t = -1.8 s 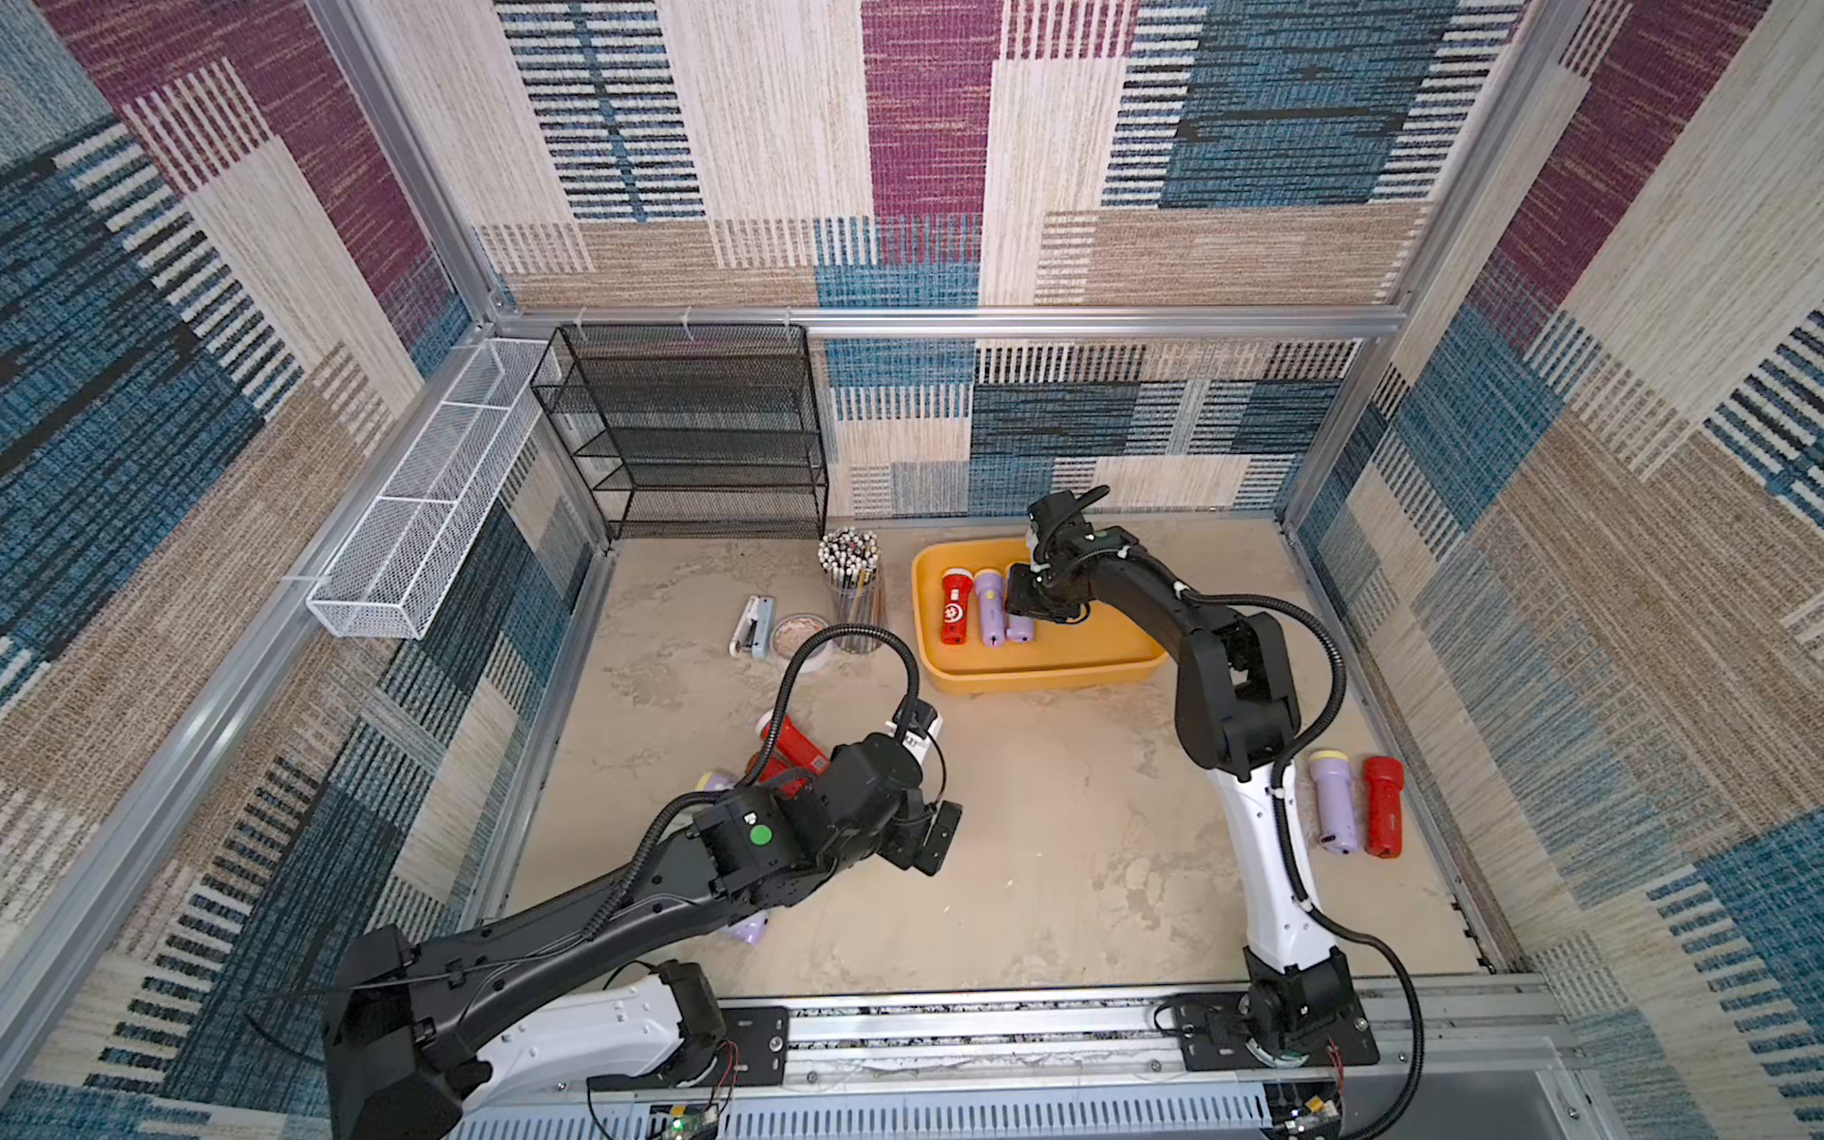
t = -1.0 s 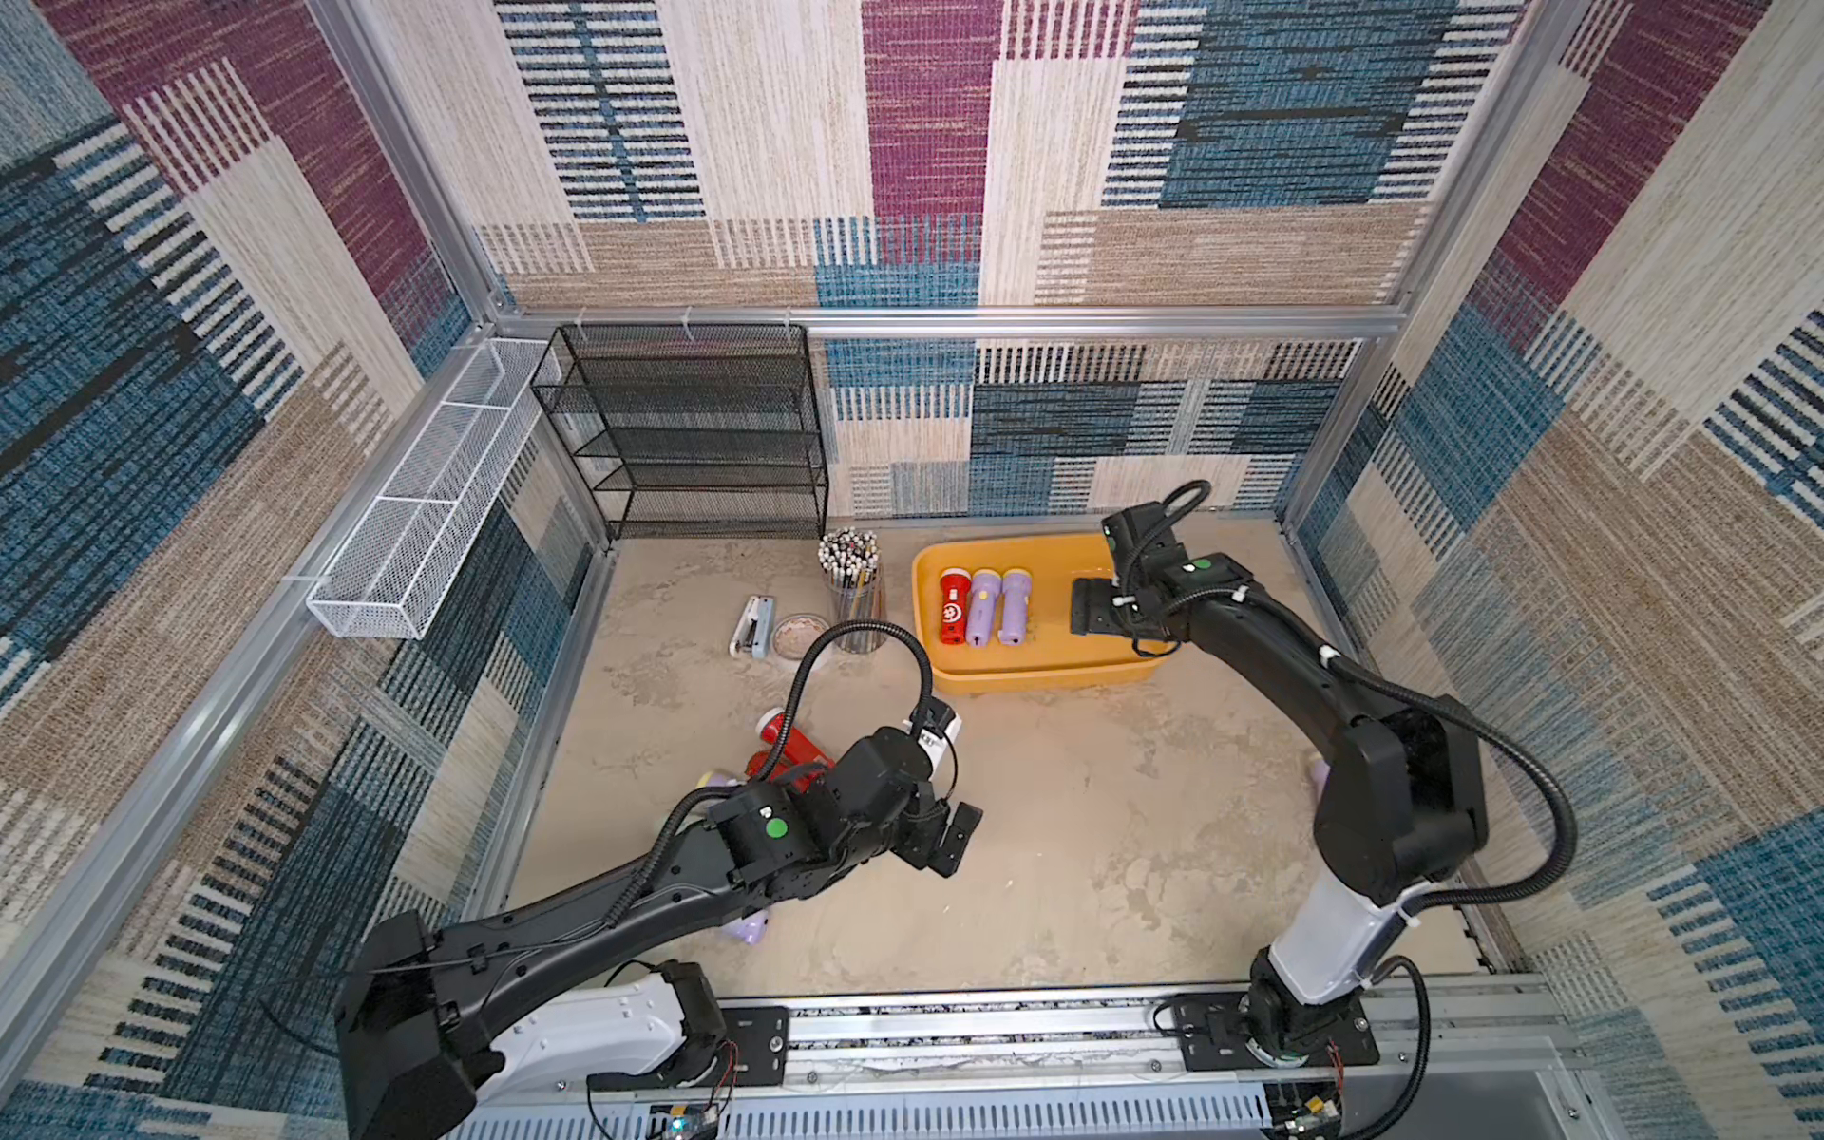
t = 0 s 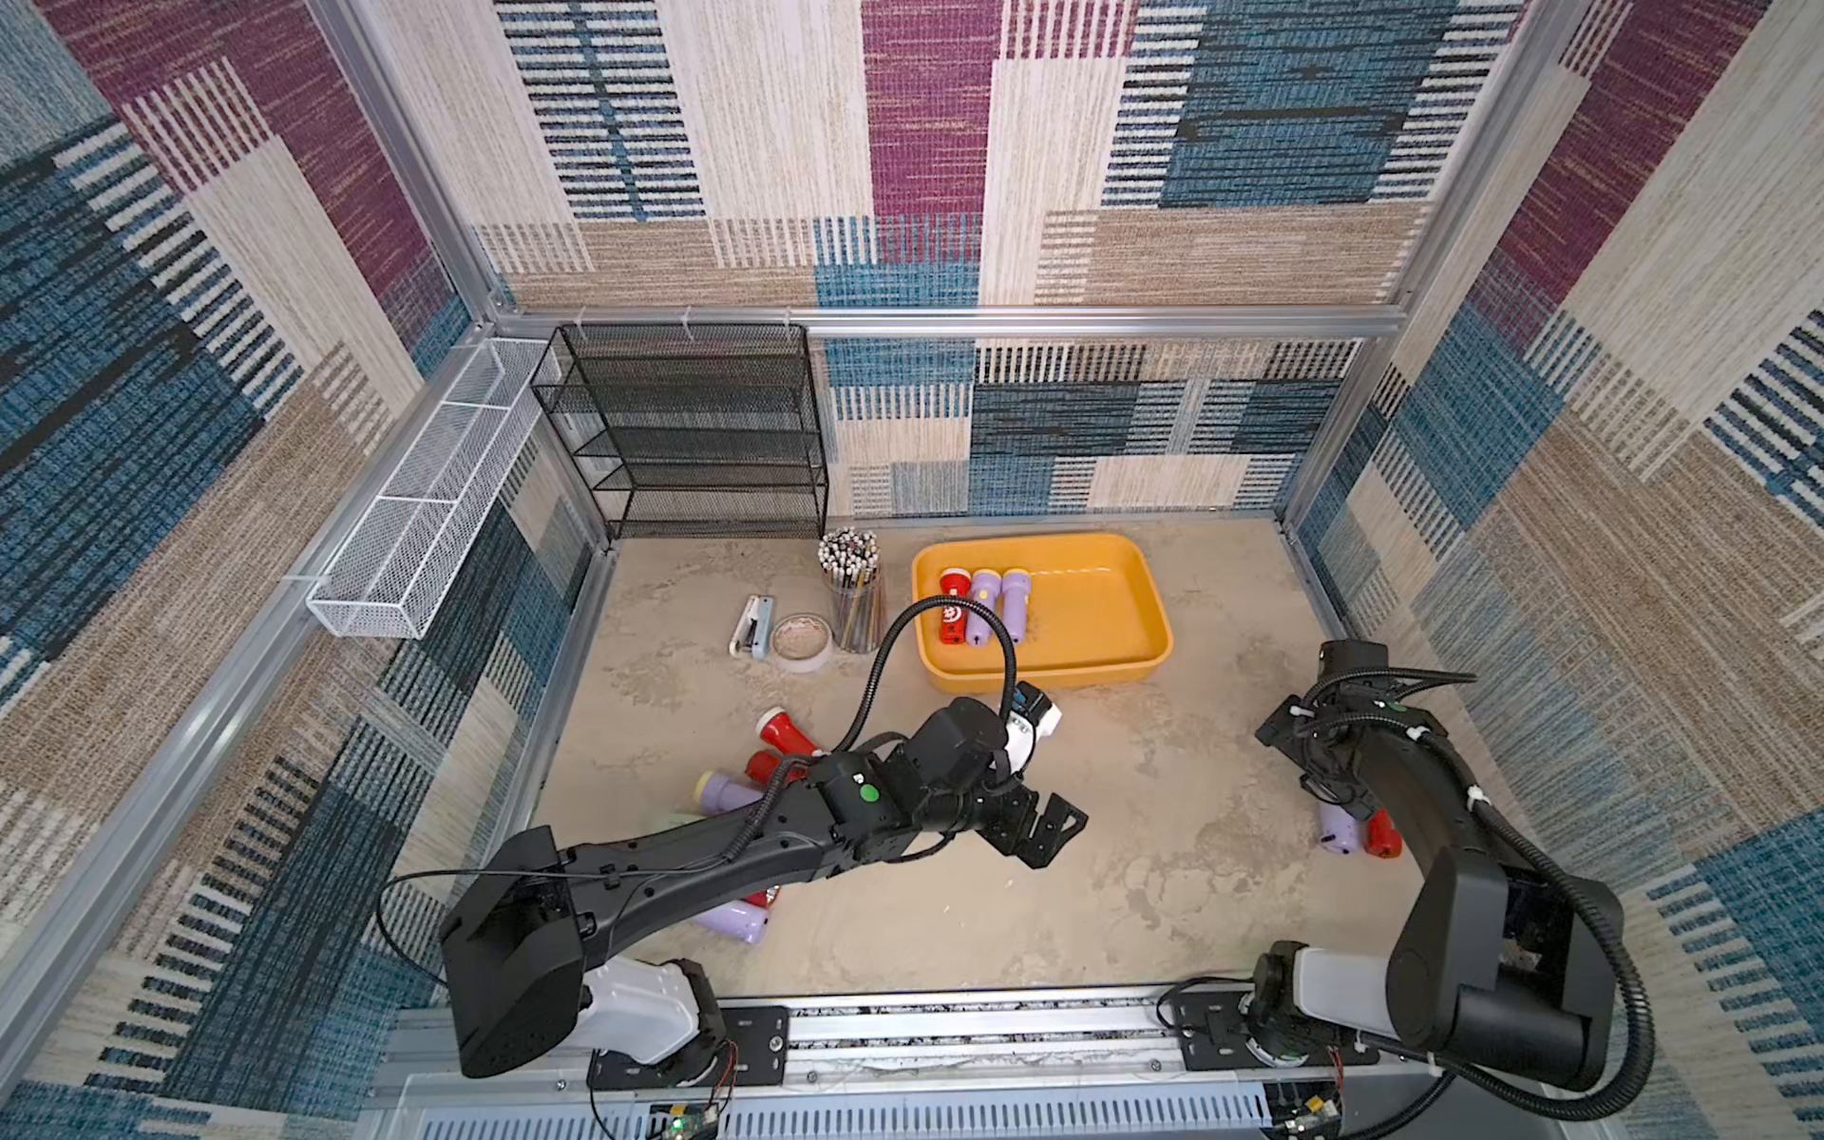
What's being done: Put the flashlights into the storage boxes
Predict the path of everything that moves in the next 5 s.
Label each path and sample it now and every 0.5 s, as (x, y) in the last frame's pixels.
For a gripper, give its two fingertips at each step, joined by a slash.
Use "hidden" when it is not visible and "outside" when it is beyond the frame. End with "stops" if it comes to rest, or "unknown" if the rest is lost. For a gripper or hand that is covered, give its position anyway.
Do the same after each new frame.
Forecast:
purple flashlight: (1334, 801) (1334, 801) (1315, 794) (1298, 787) (1271, 768) (1201, 704) (1131, 640) (1066, 601) (1042, 598) stops
robot's left gripper: (1021, 776)/(1085, 822) (1027, 778)/(1090, 824) (1020, 780)/(1084, 826) (1005, 785)/(1068, 831) (949, 792)/(1014, 839) (927, 791)/(994, 837) (916, 782)/(984, 826) (980, 705)/(1051, 749) (989, 667)/(1057, 704) (994, 687)/(1060, 725) (1081, 725)/(1140, 773)
robot's right gripper: (1282, 739)/(1350, 794) (1282, 747)/(1349, 803) (1260, 754)/(1322, 809) (1253, 768)/(1283, 797) (1247, 769)/(1269, 791) (1223, 711)/(1246, 730) (1138, 609)/(1162, 623) (1043, 596)/(1065, 604) (1017, 594)/(1053, 606) (1067, 573)/(1120, 586) (1267, 685)/(1341, 731)

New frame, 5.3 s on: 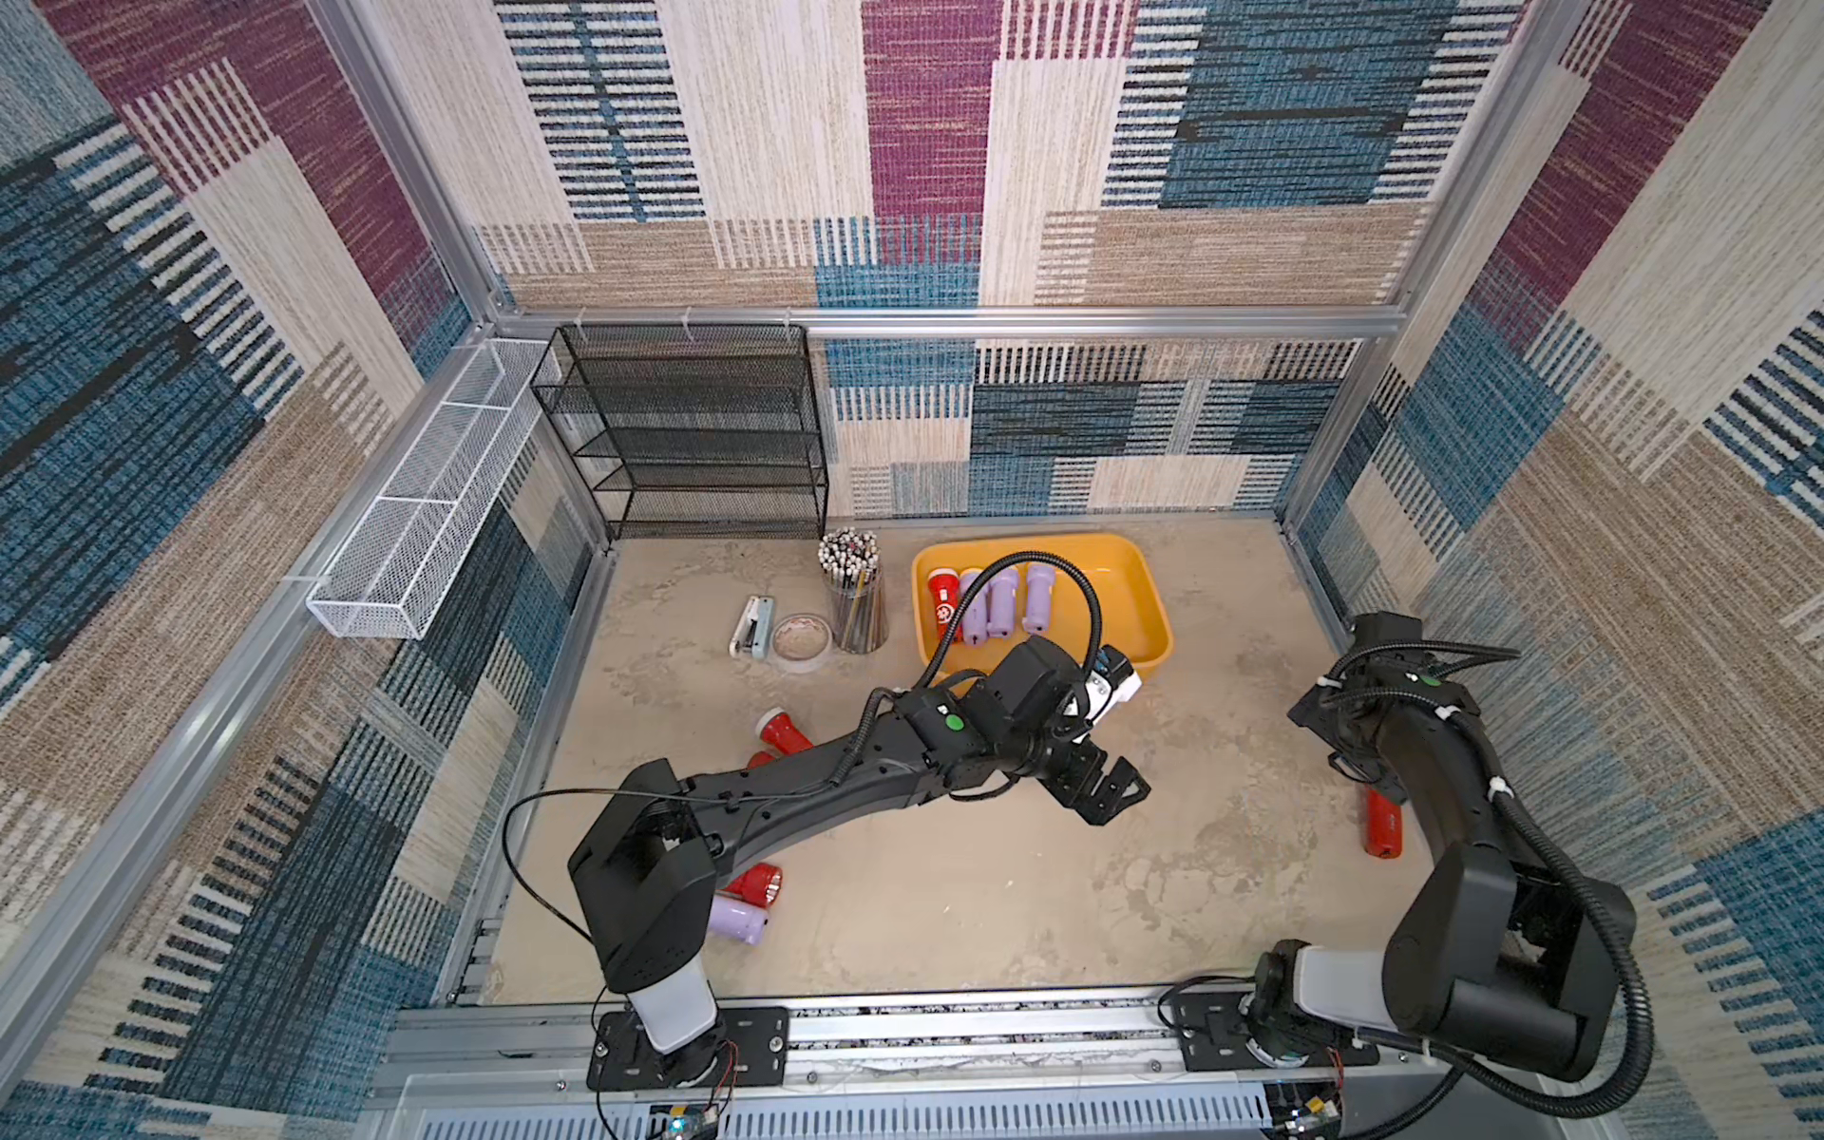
red flashlight: (1382, 807) (1382, 807) (1382, 807) (1373, 799) (1357, 782) (1322, 746) (1225, 656) (1118, 610) (1077, 597) stops
robot's left gripper: (1088, 739)/(1146, 790) (1085, 742)/(1142, 794) (1080, 746)/(1138, 797) (1073, 744)/(1131, 795) (1062, 748)/(1121, 798) (1040, 749)/(1100, 801) (962, 753)/(1027, 804) (886, 761)/(958, 802) (854, 765)/(929, 801) (846, 765)/(922, 798) (824, 782)/(902, 803)
robot's right gripper: (1321, 721)/(1391, 779) (1351, 764)/(1417, 828) (1350, 765)/(1413, 831) (1339, 768)/(1401, 829) (1331, 779)/(1360, 809) (1304, 750)/(1327, 773) (1213, 652)/(1237, 669) (1092, 602)/(1116, 613) (1060, 603)/(1083, 612) (1059, 588)/(1101, 601) (1012, 646)/(1076, 649)

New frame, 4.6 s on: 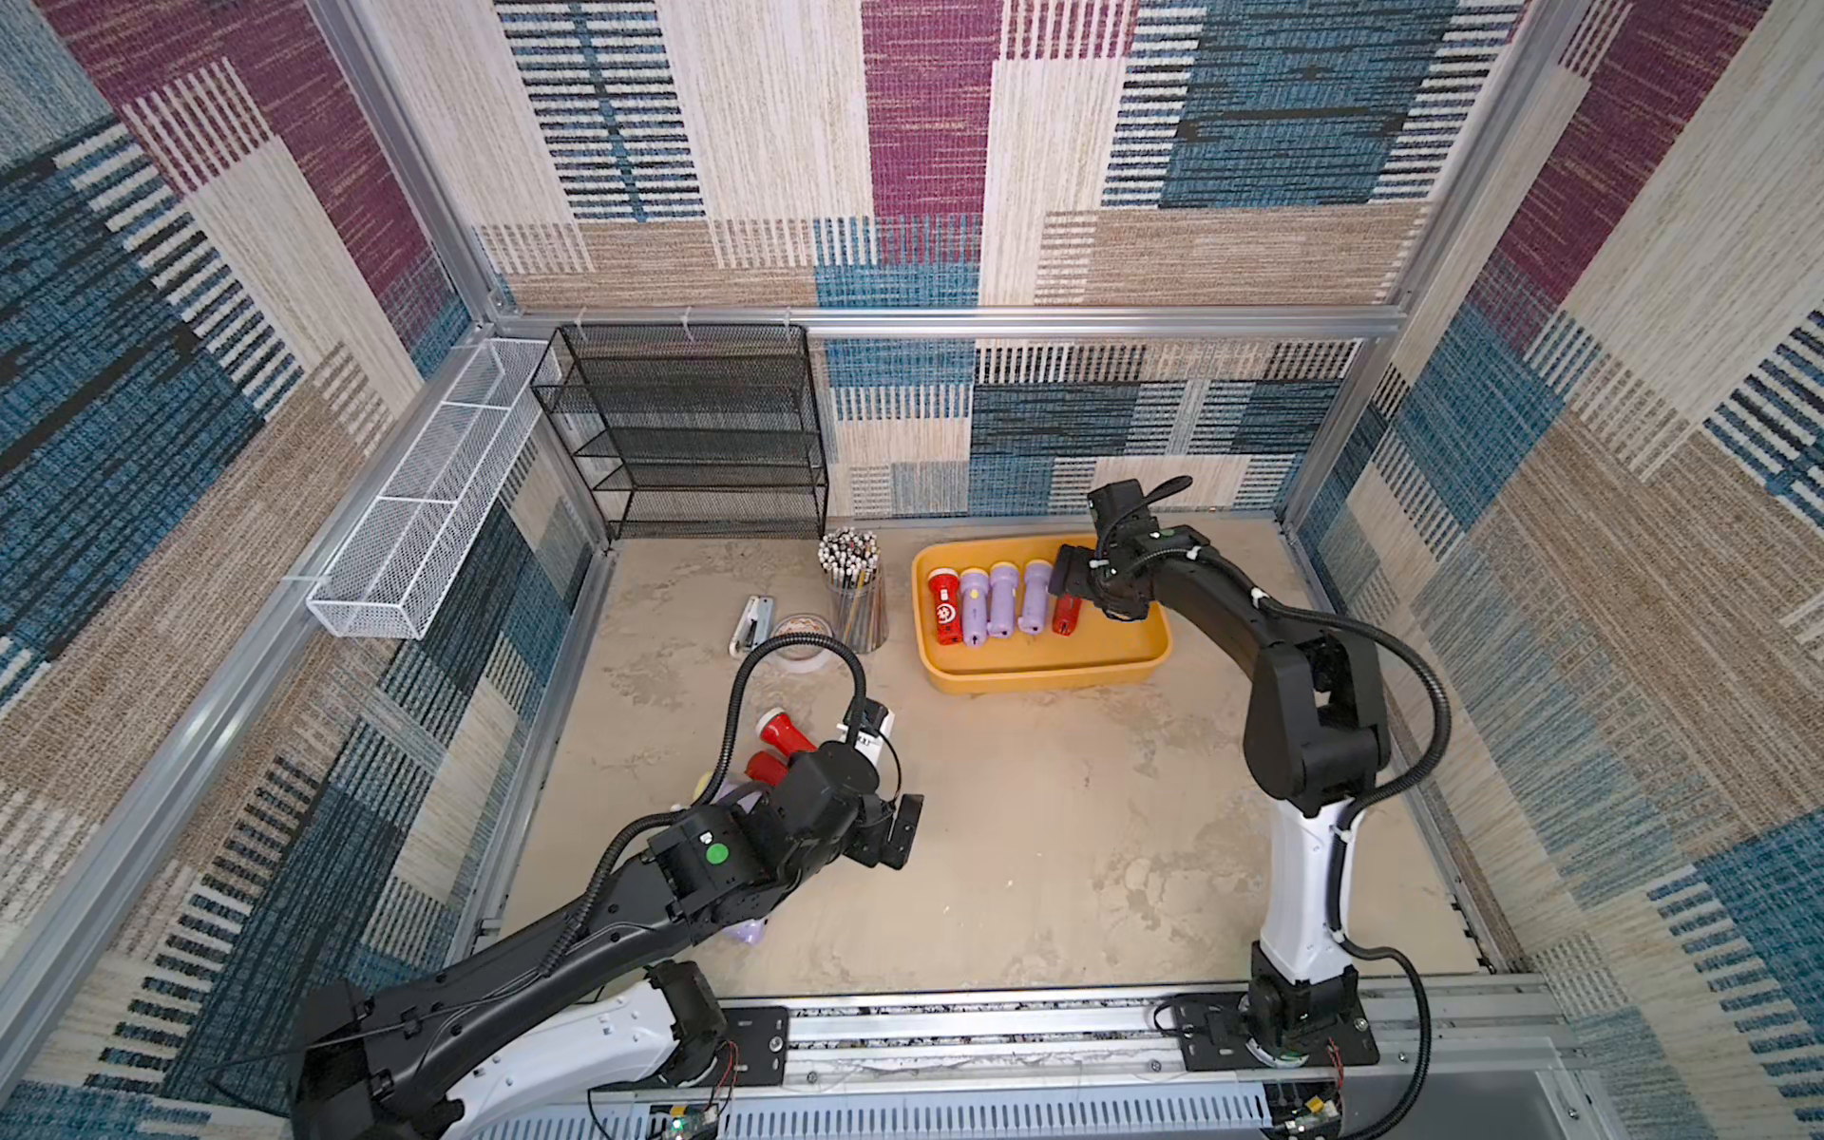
robot's left gripper: (843, 768)/(919, 800) (820, 789)/(897, 807) (773, 820)/(845, 811) (761, 815)/(832, 797) (771, 773)/(833, 755) (788, 763)/(839, 747) (802, 758)/(839, 746) (810, 754)/(836, 746) (843, 763)/(869, 757) (942, 727)/(970, 727) (1009, 640)/(1037, 641)
robot's right gripper: (1055, 580)/(1112, 597) (1008, 670)/(1072, 670) (1025, 712)/(1088, 707) (986, 767)/(1040, 744) (973, 796)/(1023, 771) (979, 796)/(1031, 772) (979, 798)/(1035, 775) (982, 794)/(1039, 771) (994, 787)/(1052, 765) (1021, 787)/(1081, 767) (1037, 789)/(1098, 771)

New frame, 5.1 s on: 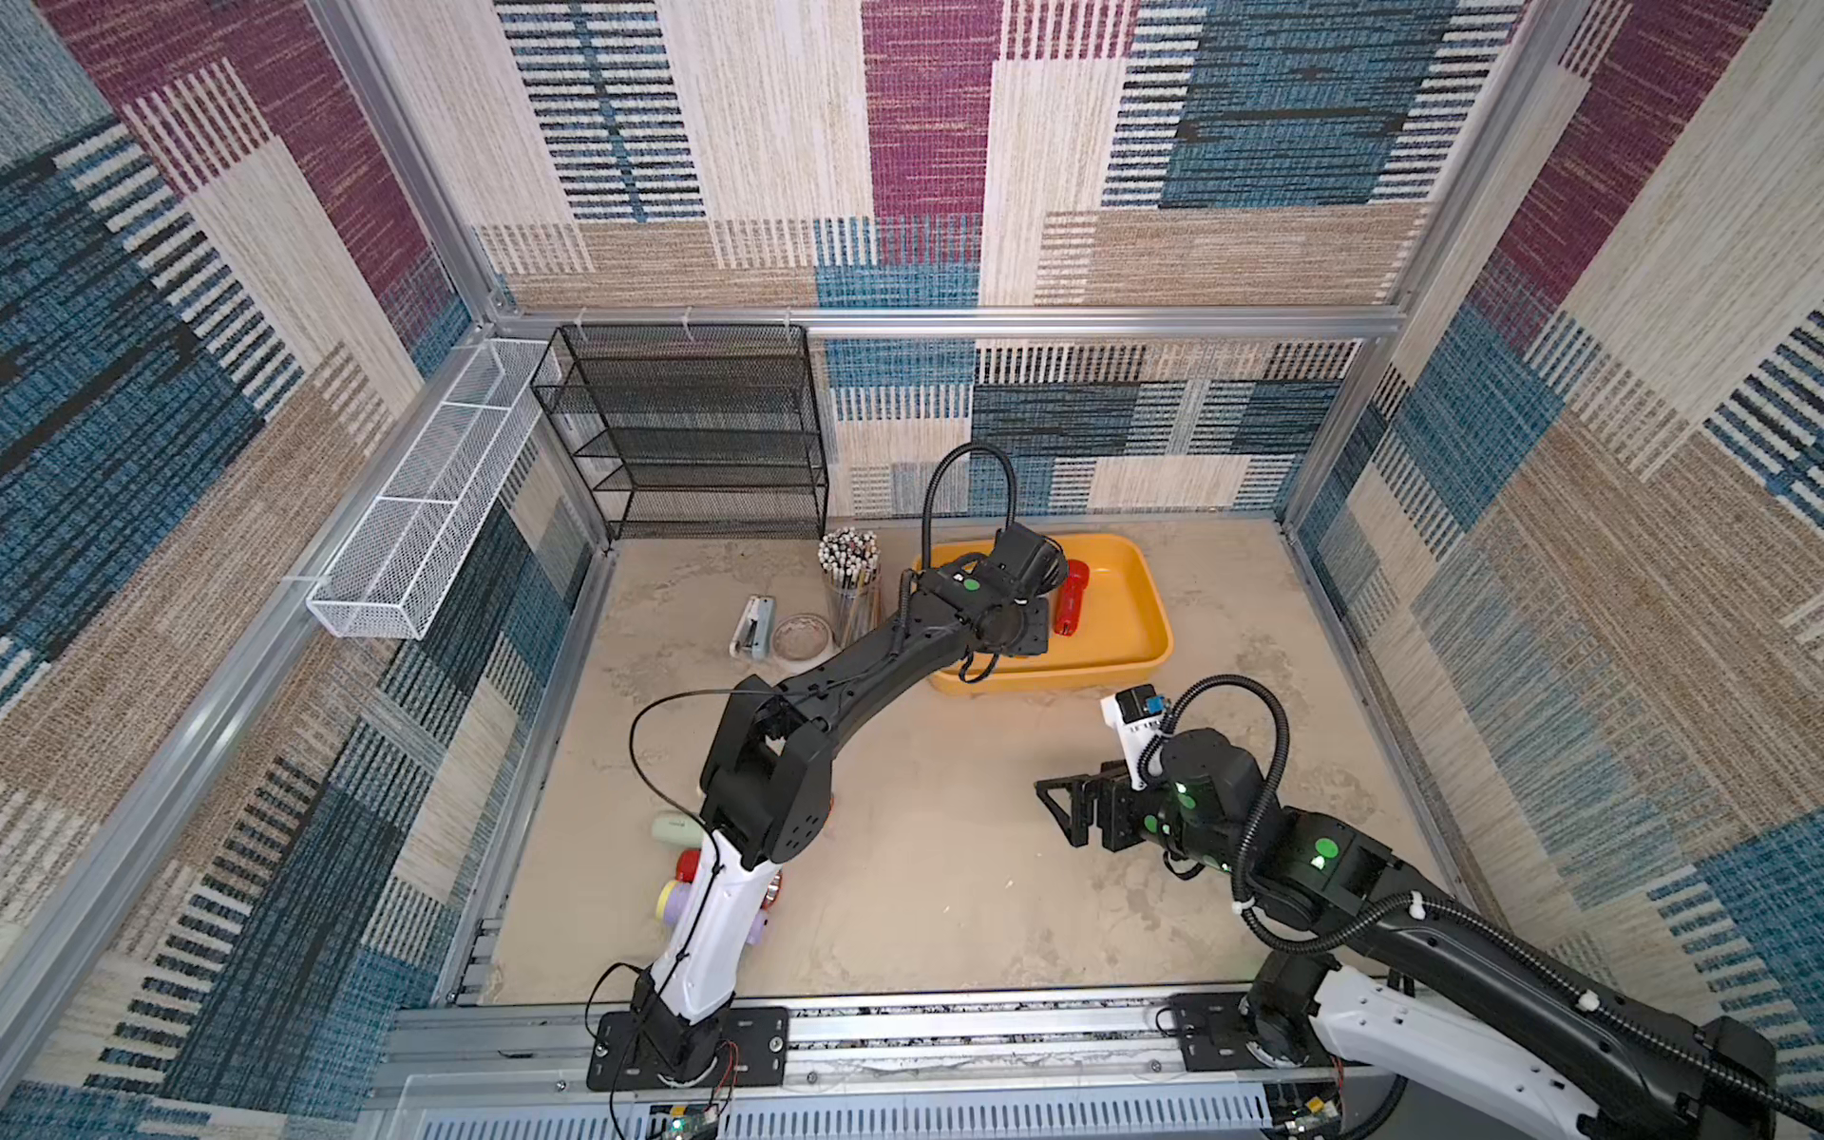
red flashlight: hidden (792, 789) (792, 789) (792, 789) (792, 789) hidden (792, 788) (795, 780) (827, 766) (911, 718) (946, 672)
robot's left gripper: (1007, 629)/(1034, 630) (964, 620)/(989, 619) (953, 617)/(994, 613) (983, 626)/(1030, 629) (861, 747)/(915, 751) (767, 793)/(823, 781) (759, 787)/(806, 769) (780, 777)/(811, 764) (818, 763)/(842, 754) (913, 701)/(939, 697) (998, 611)/(1022, 608)
robot's right gripper: (1038, 788)/(1100, 770) (1049, 776)/(1114, 762) (1052, 771)/(1119, 759) (1054, 763)/(1121, 751) (1043, 775)/(1105, 762) (969, 833)/(1024, 808) (956, 824)/(1011, 799) (962, 822)/(1019, 796) (988, 806)/(1050, 781) (1025, 784)/(1090, 764) (1037, 782)/(1103, 764)

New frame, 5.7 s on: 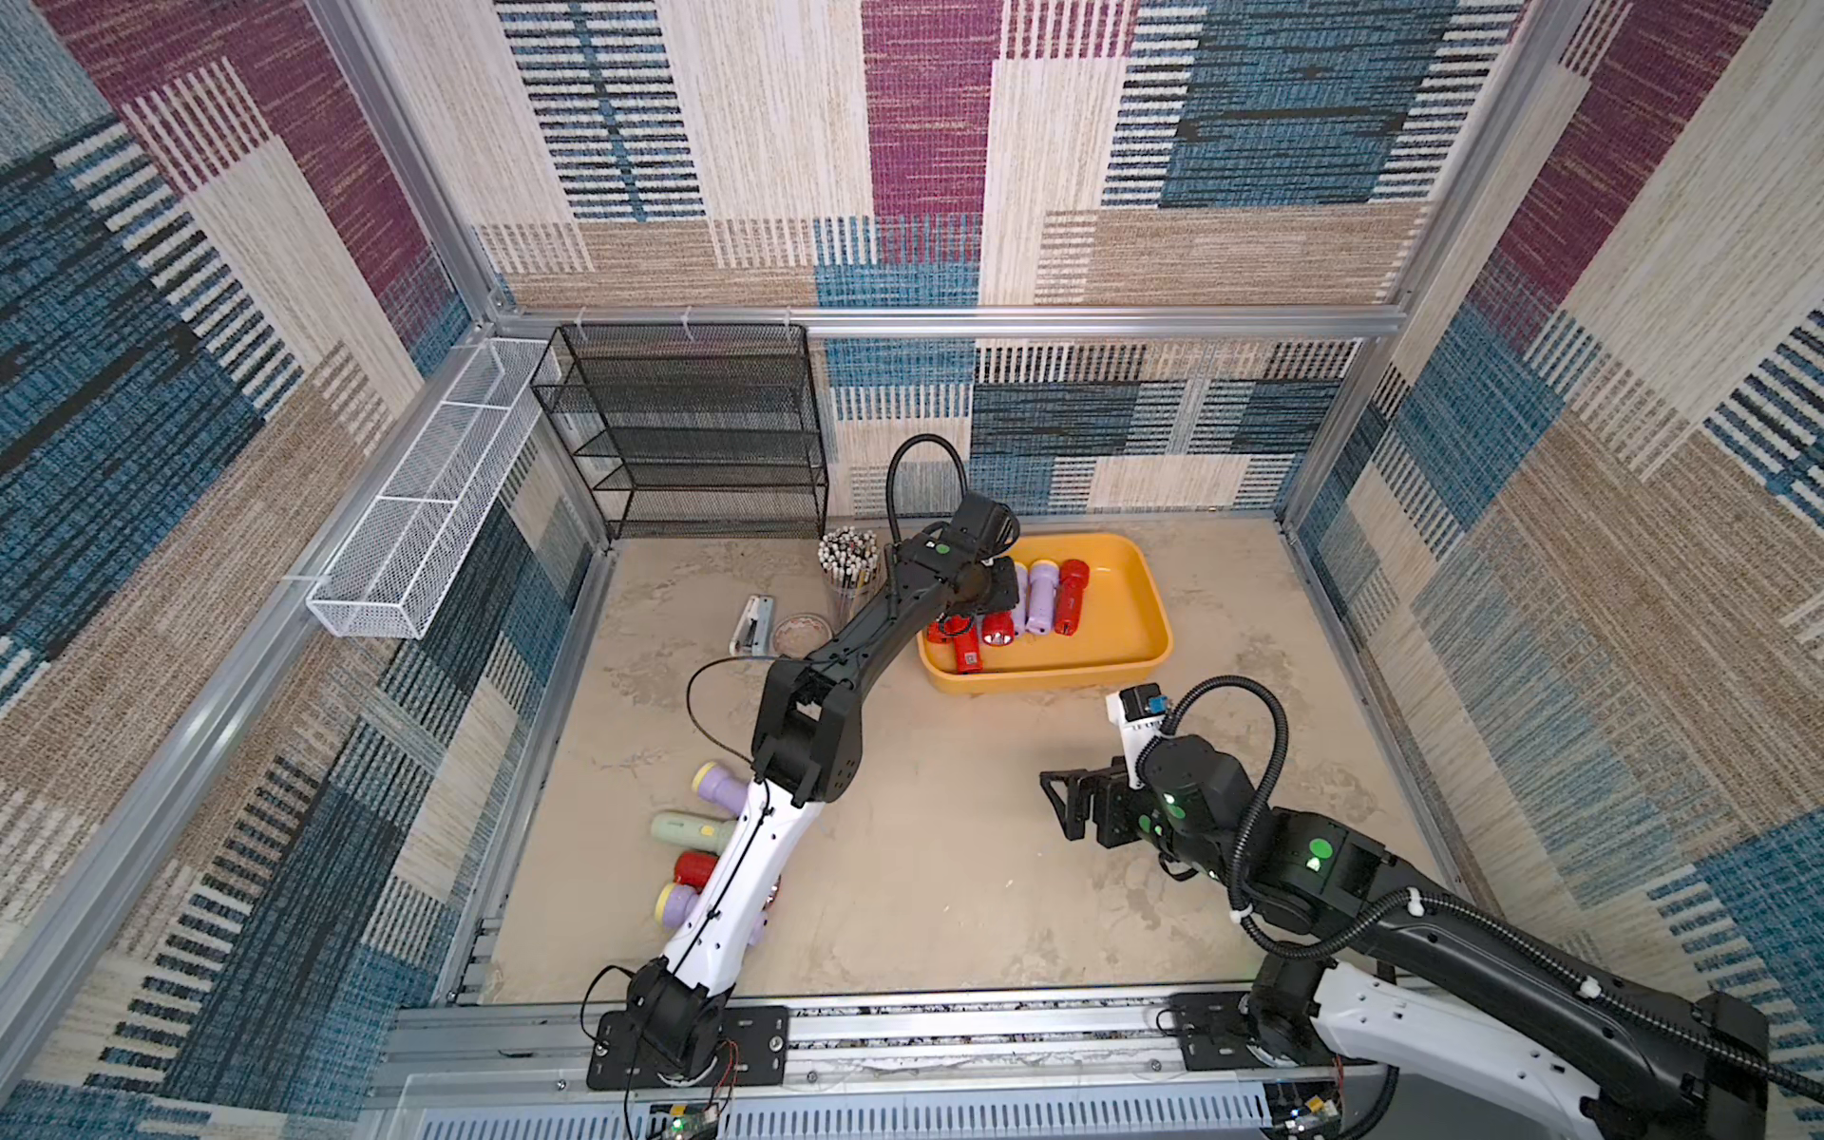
purple flashlight with yellow rim: (744, 801) (744, 801) (744, 801) hidden hidden (744, 801) (744, 801) (748, 790) (779, 775) (861, 735) (974, 651)
robot's left gripper: (994, 599)/(1016, 594) (1001, 589)/(1031, 582) (998, 614)/(1032, 612) (827, 747)/(875, 743) (744, 785)/(792, 766) (730, 801)/(774, 779) (731, 811)/(773, 789) (749, 796)/(770, 786) (780, 784)/(804, 773) (861, 740)/(887, 735) (975, 652)/(1000, 649)
robot's right gripper: (1043, 778)/(1111, 764) (1046, 777)/(1114, 764) (1049, 773)/(1117, 762) (1026, 783)/(1089, 770) (949, 857)/(1005, 824) (890, 862)/(945, 821) (879, 860)/(934, 817) (897, 848)/(956, 807) (951, 803)/(1014, 773) (986, 782)/(1054, 754) (1034, 767)/(1105, 743)

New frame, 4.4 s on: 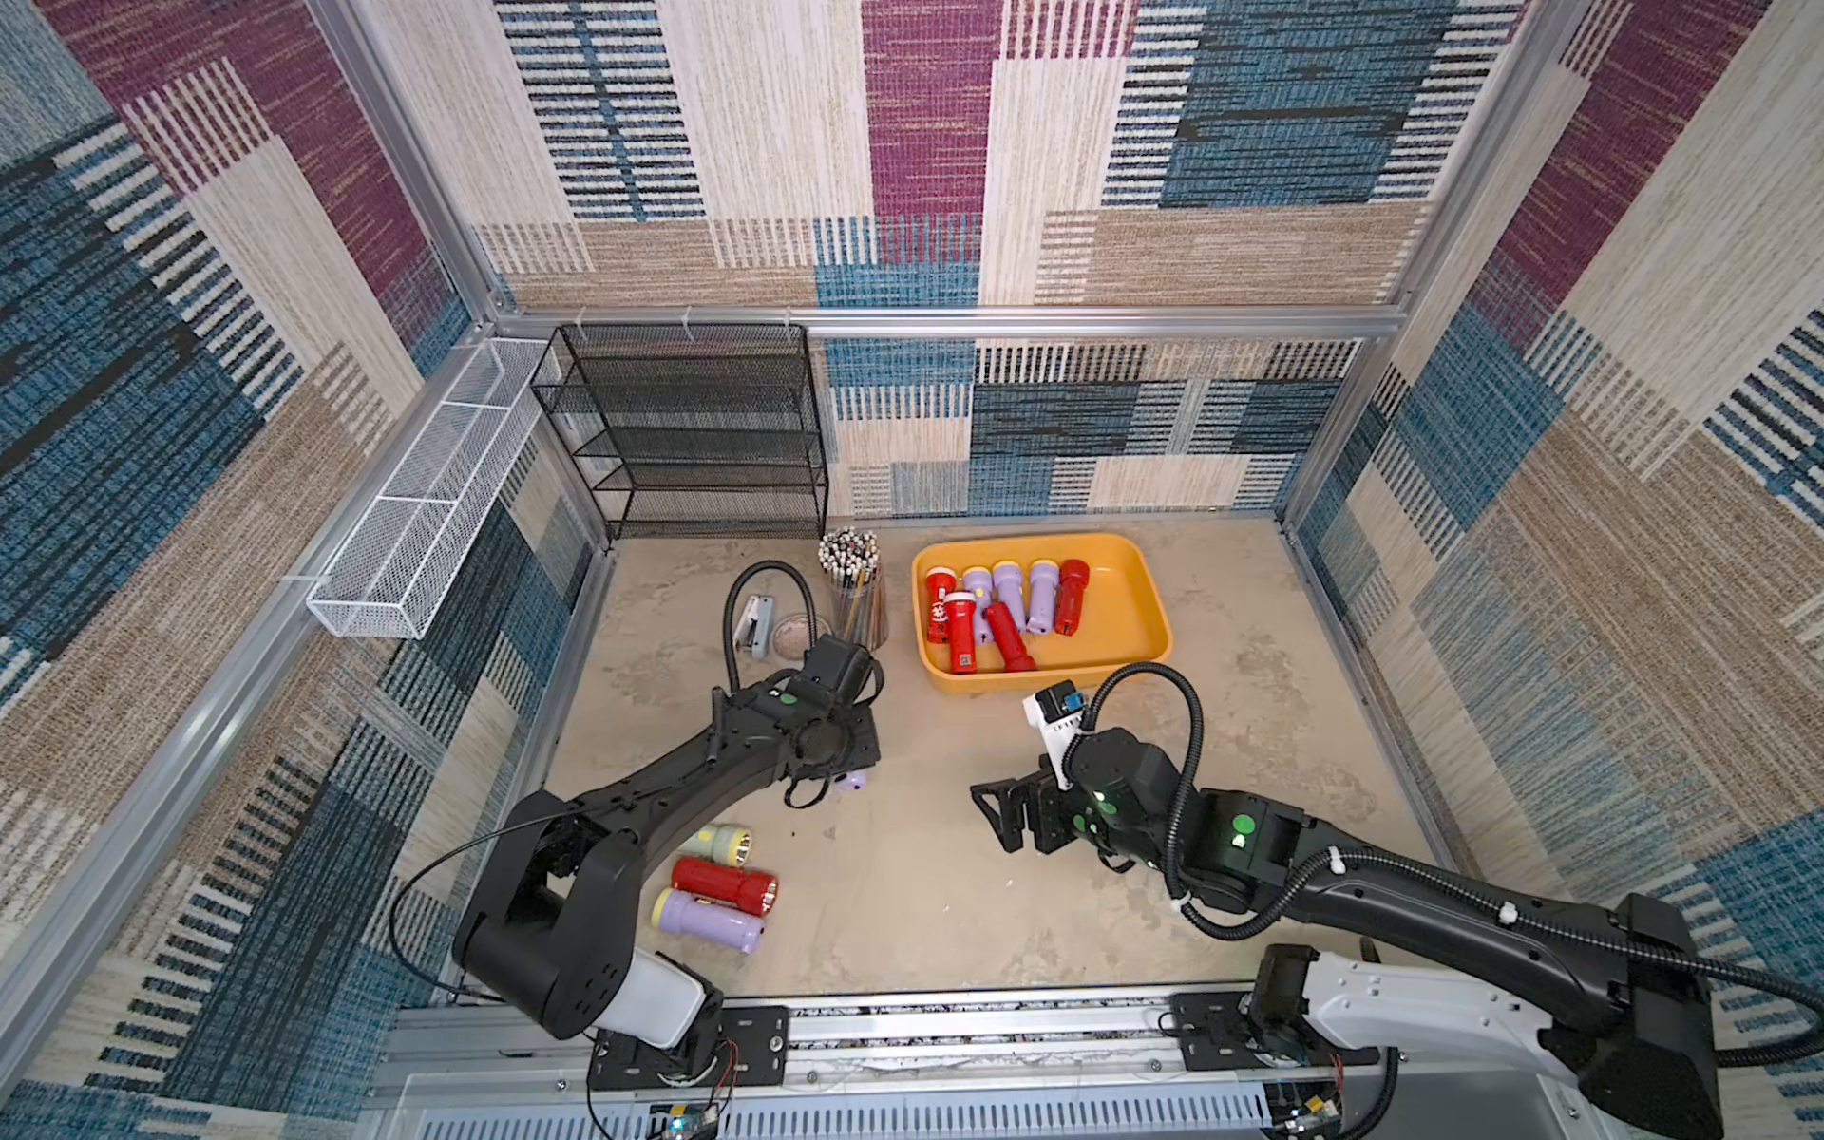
red flashlight: (1072, 596) (1072, 596) (1072, 596) (1076, 595) (1087, 594) (1098, 593) (1100, 593) (1100, 593) (1100, 593) (1109, 604) (1121, 641)
purple flashlight with yellow rim: (838, 750) (952, 669) (1021, 609) (1033, 608) (1049, 616) (1065, 625) hidden hidden hidden hidden hidden
robot's left gripper: (840, 754)/(865, 747) (955, 672)/(980, 669) (1030, 598)/(1054, 595) (1027, 606)/(1048, 600) (1034, 599)/(1066, 590) (1025, 620)/(1061, 615) (868, 741)/(912, 740) (787, 799)/(833, 788) (777, 797)/(823, 785) stops
robot's right gripper: (974, 792)/(1039, 763) (1029, 764)/(1100, 740) (1053, 773)/(1124, 754) (1060, 775)/(1132, 759) (1062, 769)/(1136, 757) (1046, 748)/(1123, 741) (1003, 690)/(1078, 688) (992, 677)/(1061, 674) (1023, 645)/(1087, 644) (1024, 665)/(1084, 664) (1005, 698)/(1063, 695)

